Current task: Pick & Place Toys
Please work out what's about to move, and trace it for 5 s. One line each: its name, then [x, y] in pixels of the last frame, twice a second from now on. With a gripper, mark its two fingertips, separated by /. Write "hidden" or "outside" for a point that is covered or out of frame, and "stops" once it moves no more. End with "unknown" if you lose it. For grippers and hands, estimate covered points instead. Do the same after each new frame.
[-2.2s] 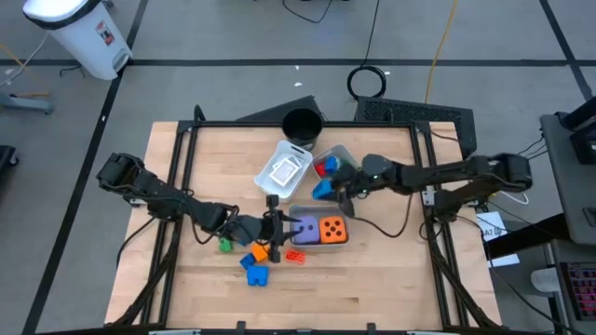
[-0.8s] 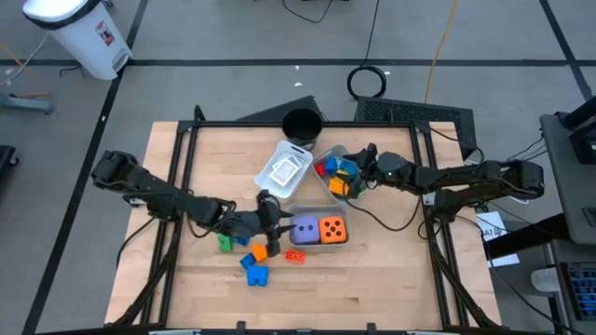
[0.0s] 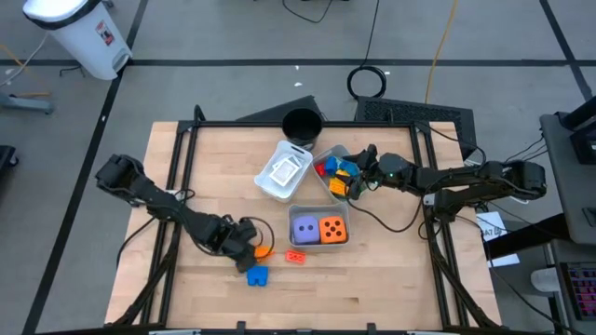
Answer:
dark blue block: hidden hidden hidden hidden hidden [270, 225] [298, 218] [310, 214] [311, 214] [311, 215] [330, 183]
robot's left gripper: [244, 239]/[251, 253] [240, 233]/[241, 248] [237, 232]/[238, 245] [241, 232]/[243, 244] [243, 236]/[244, 242] [257, 229]/[258, 235] [299, 216]/[300, 222] [311, 213]/[312, 219] [311, 216]/[312, 221] [311, 214]/[314, 223] [307, 212]/[310, 227]
robot's right gripper: [335, 173]/[342, 158] [335, 173]/[342, 158] [334, 174]/[341, 159] [334, 175]/[340, 161] [334, 175]/[340, 161] [333, 175]/[339, 160] [330, 198]/[330, 180] [319, 215]/[317, 197] [312, 224]/[308, 209] [311, 219]/[310, 215] [328, 186]/[329, 183]

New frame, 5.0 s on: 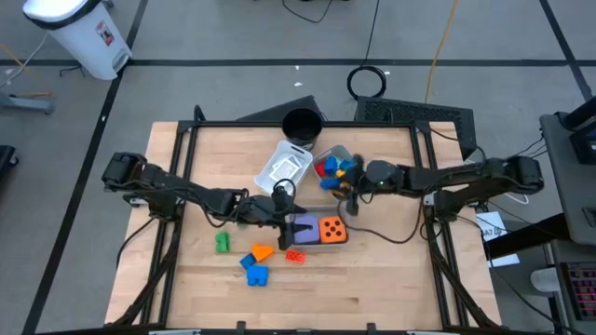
dark blue block: [330, 183] [343, 161] stops
robot's left gripper: [307, 212]/[310, 227] [307, 211]/[311, 226] [306, 212]/[309, 226] [250, 210]/[261, 219] [234, 218]/[247, 222] [239, 219]/[252, 223] [242, 219]/[250, 222] [288, 204]/[294, 210] [318, 207]/[320, 215] [325, 206]/[327, 214] [323, 203]/[326, 213]
robot's right gripper: [328, 186]/[329, 183] [340, 161]/[343, 158] [338, 163]/[344, 155] [337, 165]/[344, 155] [335, 169]/[342, 159] [335, 169]/[342, 159] [335, 169]/[342, 159] [329, 178]/[332, 166] [322, 222]/[324, 201] [313, 226]/[316, 210] [314, 220]/[315, 214]

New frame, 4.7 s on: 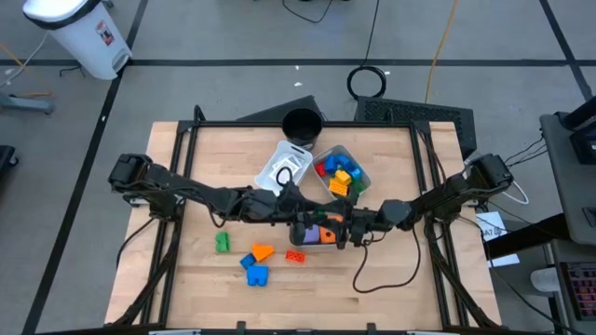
dark green block: [319, 213] [319, 214] [333, 200] [348, 187] [354, 182] stops
bright green block: [222, 242] [222, 242] [222, 242] [222, 242] [222, 242] hidden hidden hidden hidden [250, 236] hidden
robot's left gripper: [325, 206]/[327, 214] [313, 191]/[316, 202] [289, 191]/[296, 200] [288, 195]/[296, 204] [264, 200]/[273, 208] [226, 240]/[237, 243] [207, 245]/[222, 246] [215, 236]/[229, 238] [220, 232]/[229, 234] [263, 210]/[263, 210] [256, 223]/[264, 231]
robot's right gripper: [314, 221]/[316, 210] [313, 216]/[314, 209] [335, 186]/[336, 180] [352, 185]/[354, 178] [349, 188]/[354, 173] [348, 189]/[354, 172] [347, 189]/[353, 173] [347, 189]/[353, 173] [347, 188]/[353, 173] [341, 187]/[347, 170] [341, 194]/[345, 176]

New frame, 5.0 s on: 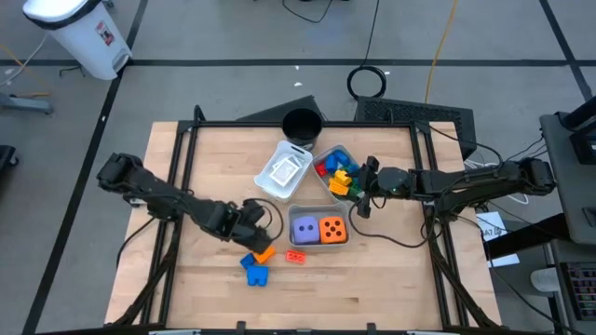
bright green block: hidden [259, 234] [261, 233] [267, 230] [281, 225] [300, 221] [308, 221] [320, 203] [334, 180] [332, 176] [331, 173]
robot's left gripper: [256, 223]/[264, 231] [254, 227]/[263, 239] [254, 229]/[260, 240] [257, 231]/[260, 237] [276, 224]/[279, 232] [305, 216]/[307, 225] [309, 219]/[311, 228] [308, 215]/[312, 227] [298, 210]/[306, 234] [300, 210]/[308, 233] [280, 238]/[286, 260]
robot's right gripper: [341, 194]/[345, 176] [340, 193]/[344, 176] [340, 193]/[344, 176] [340, 193]/[344, 176] [333, 198]/[335, 180] [315, 226]/[311, 206] [305, 232]/[301, 213] [305, 226]/[303, 219] [326, 183]/[327, 177] [332, 173]/[337, 163] [330, 181]/[336, 163]

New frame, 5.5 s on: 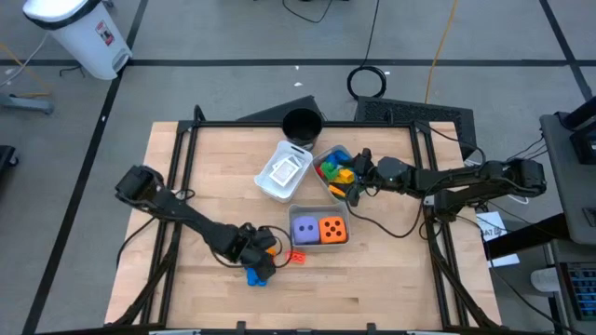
orange block: [265, 252] [267, 248] [272, 240] [294, 228] [306, 221] [307, 220] [307, 218] [306, 216] [305, 216] [287, 227] [246, 252]
large blue block: [257, 275] [248, 283] [244, 287] stops
robot's left gripper: [264, 243]/[274, 263] [257, 245]/[267, 259] [268, 237]/[272, 245] [304, 223]/[307, 234] [314, 213]/[316, 224] [314, 212]/[316, 223] [314, 211]/[316, 223] [314, 210]/[316, 222] [305, 210]/[306, 222] [305, 207]/[306, 221] [302, 211]/[304, 225]
robot's right gripper: [330, 181]/[336, 164] [330, 181]/[336, 164] [330, 181]/[336, 164] [328, 210]/[327, 188] [314, 230]/[316, 209] [302, 233]/[305, 212] [303, 230]/[305, 214] [302, 226]/[306, 210] [306, 213]/[310, 200] [306, 217]/[308, 209] [305, 227]/[309, 202]

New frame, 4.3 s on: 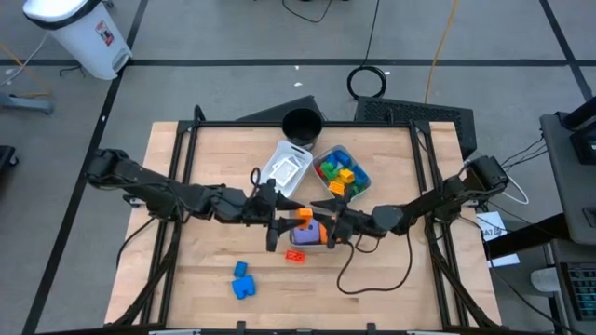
orange block: [304, 217] [262, 242] hidden hidden hidden [251, 223] hidden hidden hidden [269, 218] [274, 230]
robot's left gripper: [305, 207]/[306, 220] [306, 207]/[307, 220] [267, 232]/[271, 242] [234, 219]/[240, 227] [226, 208]/[237, 221] [234, 215]/[243, 228] [240, 219]/[249, 232] [242, 221]/[250, 231] [244, 221]/[250, 228] [265, 219]/[270, 226] [281, 240]/[282, 248]
robot's right gripper: [308, 211]/[311, 203] [305, 221]/[310, 201] [305, 227]/[309, 202] [305, 226]/[309, 202] [305, 226]/[309, 203] [305, 226]/[309, 203] [305, 225]/[309, 201] [305, 225]/[309, 201] [305, 224]/[309, 200] [305, 227]/[307, 203] [301, 242]/[299, 217]

